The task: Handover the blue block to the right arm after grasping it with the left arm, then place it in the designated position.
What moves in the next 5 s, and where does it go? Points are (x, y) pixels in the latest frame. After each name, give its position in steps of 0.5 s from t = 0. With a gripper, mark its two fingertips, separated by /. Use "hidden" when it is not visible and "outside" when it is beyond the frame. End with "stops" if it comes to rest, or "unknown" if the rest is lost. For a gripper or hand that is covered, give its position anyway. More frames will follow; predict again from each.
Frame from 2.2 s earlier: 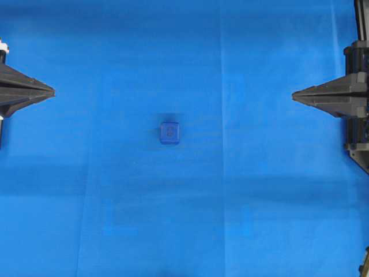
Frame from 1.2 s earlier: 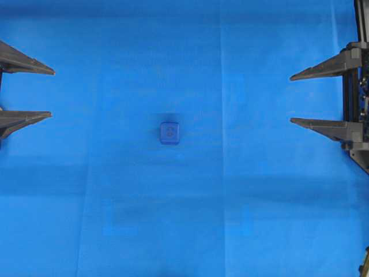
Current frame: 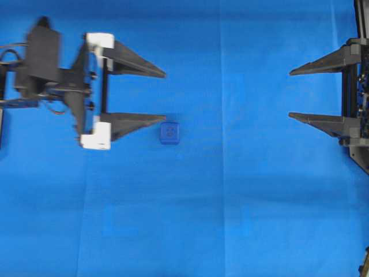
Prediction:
robot's left gripper: (170, 72)/(169, 125) (195, 87)/(194, 136) (190, 101)/(191, 148) (182, 103)/(184, 150) (182, 103)/(183, 150) (182, 103)/(183, 150) (177, 106)/(178, 152) (171, 120)/(173, 160) (173, 118)/(175, 155) (173, 122)/(176, 156) (173, 129)/(174, 149)
robot's right gripper: (295, 120)/(293, 67) (294, 118)/(293, 65) (293, 117)/(292, 65) (292, 117)/(291, 65) (292, 117)/(291, 65) (292, 117)/(291, 65) (291, 117)/(290, 65) (289, 116)/(288, 65) (285, 117)/(285, 66) (284, 114)/(285, 63) (284, 113)/(285, 63)

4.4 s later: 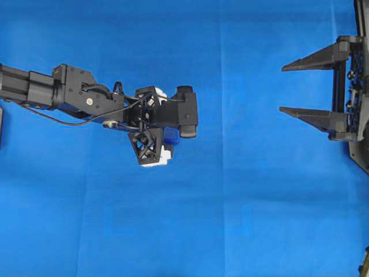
blue block: (170, 133) (169, 133) (163, 134) (160, 130) (153, 122) (150, 119) (150, 118) (148, 111) (144, 102) (141, 93) (139, 89)
robot's left gripper: (173, 121)/(176, 156) (173, 129)/(174, 149) (165, 130)/(166, 150) (164, 122)/(165, 145) (158, 113)/(159, 139) (157, 111)/(157, 137) (157, 110)/(157, 136) (164, 108)/(164, 135) (155, 92)/(154, 121) (151, 81)/(149, 111) (150, 78)/(148, 108)
robot's right gripper: (284, 114)/(285, 64) (284, 113)/(285, 63) (284, 113)/(285, 63) (284, 113)/(285, 63) (284, 113)/(285, 63) (284, 113)/(285, 63) (284, 113)/(285, 63) (284, 112)/(285, 62) (285, 112)/(286, 61) (286, 110)/(290, 52) (291, 107)/(306, 61)

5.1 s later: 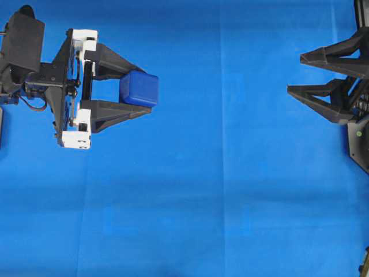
blue block: (139, 89) (139, 88) (138, 88) (136, 87) (134, 87) stops
robot's left gripper: (150, 78)/(148, 108) (149, 78)/(148, 108) (149, 78)/(148, 108) (147, 77)/(146, 107) (145, 76)/(143, 106) (144, 76)/(143, 106) stops
robot's right gripper: (291, 106)/(306, 62) (280, 108)/(291, 66) (273, 109)/(282, 67) (274, 108)/(284, 65) (273, 108)/(283, 65) (267, 108)/(275, 66) (207, 107)/(205, 68) (153, 111)/(142, 74) (132, 115)/(118, 79) (131, 109)/(122, 87) (130, 109)/(121, 86)

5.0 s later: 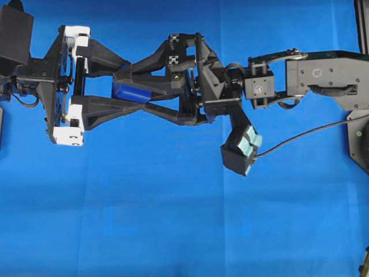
blue block: (131, 86) (132, 88) (152, 88) (188, 86) (202, 83) (208, 80) (212, 76) (212, 76) (218, 82) (225, 89) (228, 94)
robot's left gripper: (143, 74)/(141, 104) (143, 67)/(140, 121) (129, 66)/(125, 121) (122, 65)/(117, 120) stops
robot's right gripper: (130, 109)/(121, 86) (130, 107)/(121, 84) (148, 104)/(140, 78) (196, 103)/(192, 75) (197, 107)/(194, 71) (201, 99)/(201, 65) (205, 95)/(205, 62) (205, 94)/(206, 61) (205, 94)/(206, 61) (213, 105)/(216, 75) (218, 112)/(221, 83)

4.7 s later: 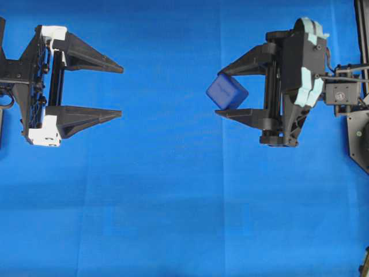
blue block: (227, 92) (228, 95) (214, 106) (191, 123) (174, 129) (169, 130) (168, 132) hidden hidden (191, 134) (191, 134)
robot's right gripper: (217, 110)/(220, 80) (218, 113)/(221, 83) (208, 120)/(211, 91) (180, 139)/(182, 115) (163, 145)/(165, 123) (161, 146)/(163, 125) (161, 149)/(164, 124) (160, 151)/(165, 122) (166, 136)/(172, 103) (193, 115)/(200, 77) (243, 97)/(248, 55)

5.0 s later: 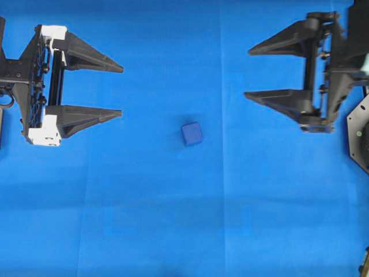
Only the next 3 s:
robot's right gripper: (246, 96)/(251, 54) (248, 98)/(252, 55) (246, 105)/(247, 61) stops

